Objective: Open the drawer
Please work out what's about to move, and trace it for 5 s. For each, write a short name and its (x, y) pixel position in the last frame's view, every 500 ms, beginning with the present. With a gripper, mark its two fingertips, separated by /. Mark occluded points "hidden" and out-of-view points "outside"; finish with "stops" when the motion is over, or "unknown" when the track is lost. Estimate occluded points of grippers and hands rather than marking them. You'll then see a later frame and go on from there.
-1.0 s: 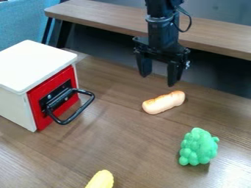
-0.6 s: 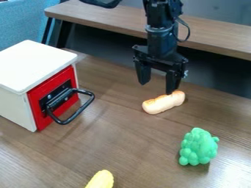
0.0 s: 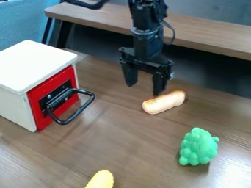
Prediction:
red-fronted wooden drawer with black handle: (36, 92) (36, 92) (36, 92) (36, 92) (38, 93) (44, 94) (52, 97) (62, 101) (71, 104) (77, 106) (77, 106)
black robot gripper: (131, 86)/(156, 95) (102, 87)/(127, 96) (79, 95)/(103, 106) (64, 106)/(88, 118) (67, 115)/(91, 127) (81, 122)/(104, 133) (93, 128)/(114, 139) (105, 133)/(124, 145) (116, 138)/(134, 152) (122, 137)/(140, 151) (120, 113)/(140, 130)

